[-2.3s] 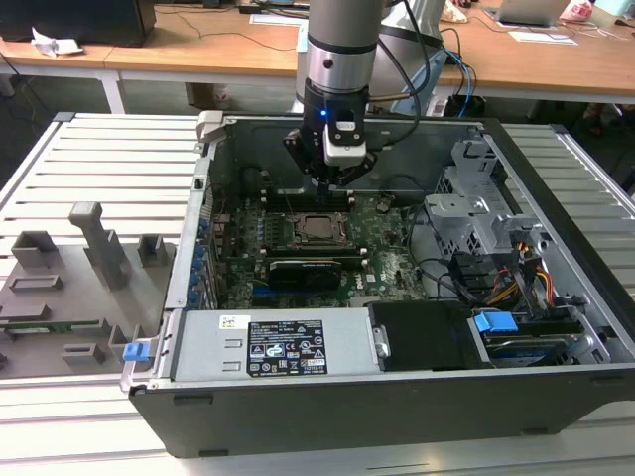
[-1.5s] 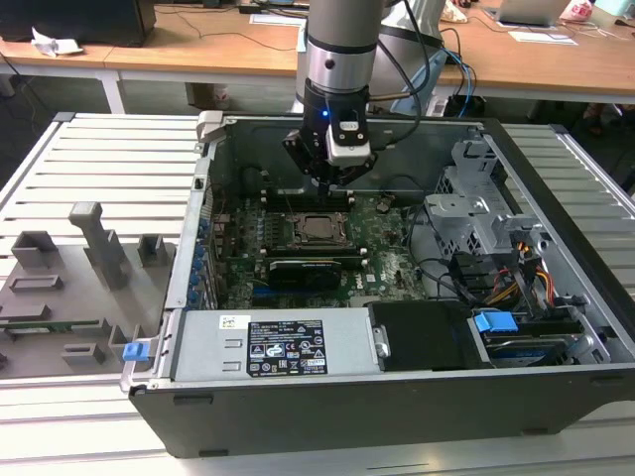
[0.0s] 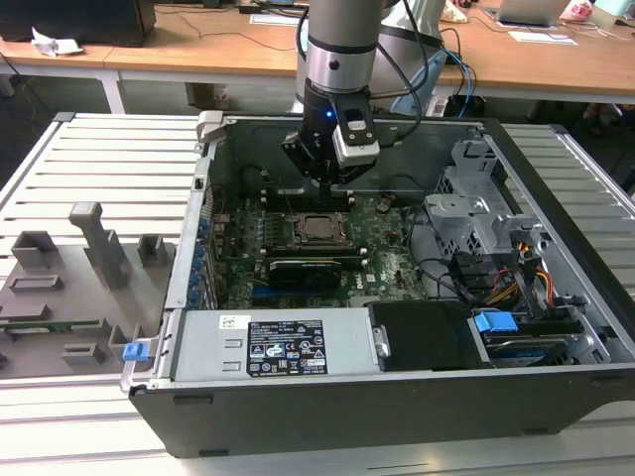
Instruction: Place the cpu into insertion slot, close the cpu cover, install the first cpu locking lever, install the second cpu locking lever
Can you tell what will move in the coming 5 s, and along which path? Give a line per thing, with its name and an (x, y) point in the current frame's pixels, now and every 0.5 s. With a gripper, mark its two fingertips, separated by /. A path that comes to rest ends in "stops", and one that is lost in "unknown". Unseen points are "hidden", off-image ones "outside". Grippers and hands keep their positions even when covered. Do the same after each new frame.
gripper: (325, 203)/(324, 203) (325, 203)/(324, 203) (325, 203)/(324, 203) (323, 203)/(323, 203) (315, 203)/(315, 203) (313, 203)/(312, 203) (305, 203)/(304, 203) (292, 204)/(291, 204) (282, 203)/(281, 203) (277, 200)/(276, 200) (274, 198)/(273, 198)

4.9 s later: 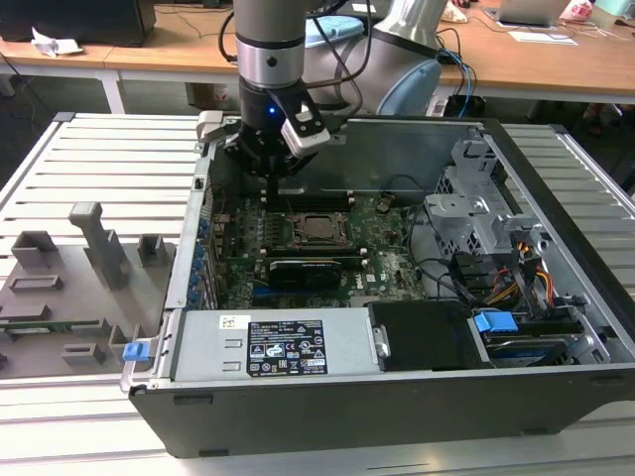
first metal CPU locking lever: (289, 202) (289, 202) (293, 203) (305, 204) (315, 205) stops
gripper: (274, 199)/(273, 199) (274, 195)/(273, 195) (274, 193)/(273, 193) (304, 194)/(304, 194) (313, 194)/(312, 194) (313, 196)/(313, 196) (315, 198)/(315, 198) (316, 200)/(315, 200) stops

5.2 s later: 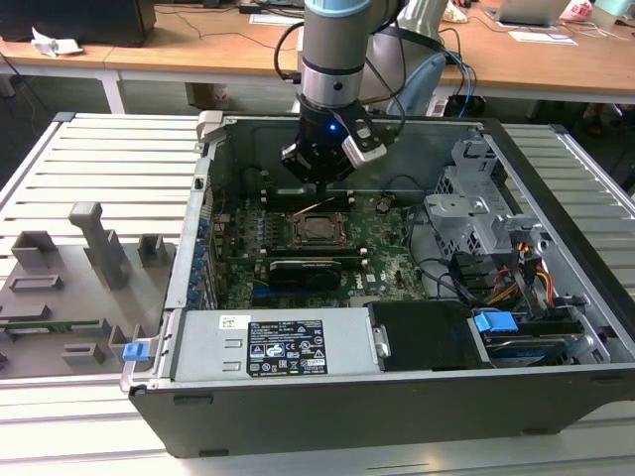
gripper: (320, 202)/(319, 202) (324, 204)/(323, 204) (327, 208)/(326, 208) (327, 212)/(326, 212) (327, 213)/(326, 213) (327, 214)/(326, 214) (328, 207)/(327, 207) (328, 208)/(327, 208) (328, 209)/(327, 209) stops

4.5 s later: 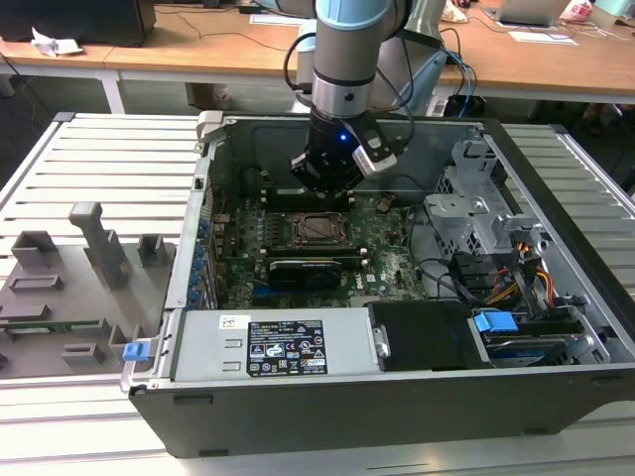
gripper: (328, 211)/(327, 211) (328, 213)/(328, 213) (329, 215)/(328, 215) (329, 209)/(329, 209) (331, 204)/(330, 204) (332, 213)/(331, 213) (333, 221)/(332, 221) (334, 226)/(333, 226) (334, 233)/(333, 233) (326, 235)/(326, 235) (312, 236)/(311, 236)

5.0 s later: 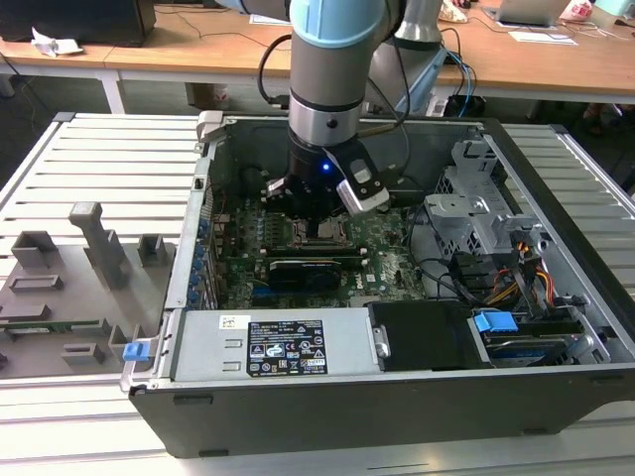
gripper: (312, 236)/(311, 236) (308, 240)/(307, 240) (304, 240)/(304, 240) (303, 243)/(302, 243) (301, 246)/(300, 246) (299, 247)/(299, 247) (297, 248)/(297, 248) (296, 249)/(295, 249) (294, 247)/(293, 247) (293, 247)/(292, 247) (293, 240)/(292, 240)

